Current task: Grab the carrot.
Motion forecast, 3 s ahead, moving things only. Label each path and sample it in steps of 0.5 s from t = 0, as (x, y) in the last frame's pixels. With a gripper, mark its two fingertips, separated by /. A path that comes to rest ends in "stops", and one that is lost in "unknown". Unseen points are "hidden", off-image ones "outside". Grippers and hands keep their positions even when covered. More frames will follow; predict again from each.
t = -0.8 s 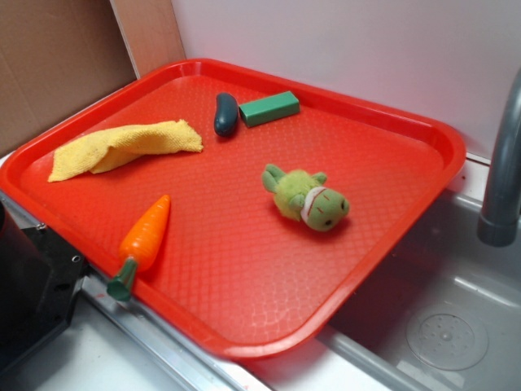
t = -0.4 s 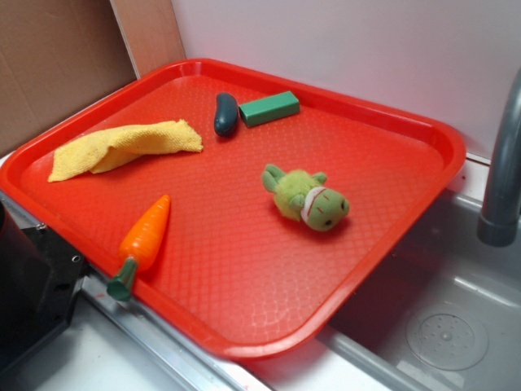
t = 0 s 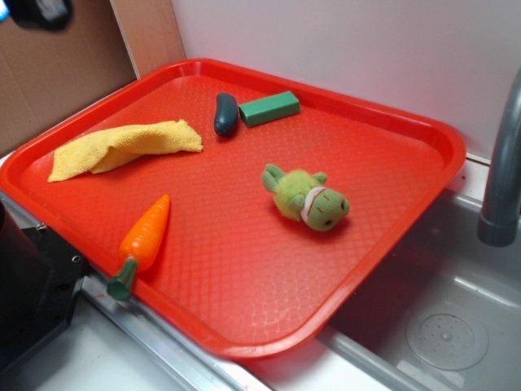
orange toy carrot: (143, 243) (143, 243) (143, 243) (143, 245) (144, 248) (132, 158) (125, 104)
robot's right gripper: (10, 23)/(58, 31) (82, 114)/(135, 125) (127, 193)/(182, 210) (135, 248)/(192, 265) (143, 269)/(187, 280) (133, 189)/(173, 204) (123, 76)/(162, 84)

